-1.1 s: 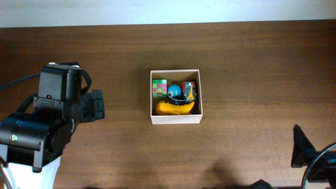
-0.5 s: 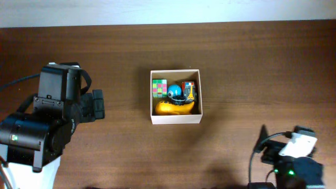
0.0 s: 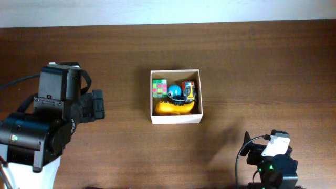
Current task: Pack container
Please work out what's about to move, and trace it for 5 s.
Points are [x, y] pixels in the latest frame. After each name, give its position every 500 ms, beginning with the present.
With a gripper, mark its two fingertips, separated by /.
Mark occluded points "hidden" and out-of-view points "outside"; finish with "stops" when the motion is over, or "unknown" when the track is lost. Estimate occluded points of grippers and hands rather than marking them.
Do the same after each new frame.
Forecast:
robot's left gripper: [58, 102]/[95, 99] [58, 102]/[95, 99] [58, 102]/[95, 99] [56, 102]/[93, 99] [35, 130]/[68, 114] [80, 135]/[107, 129] [87, 136]/[113, 132] stops
robot's right gripper: [247, 133]/[274, 137] [242, 137]/[268, 141] stops

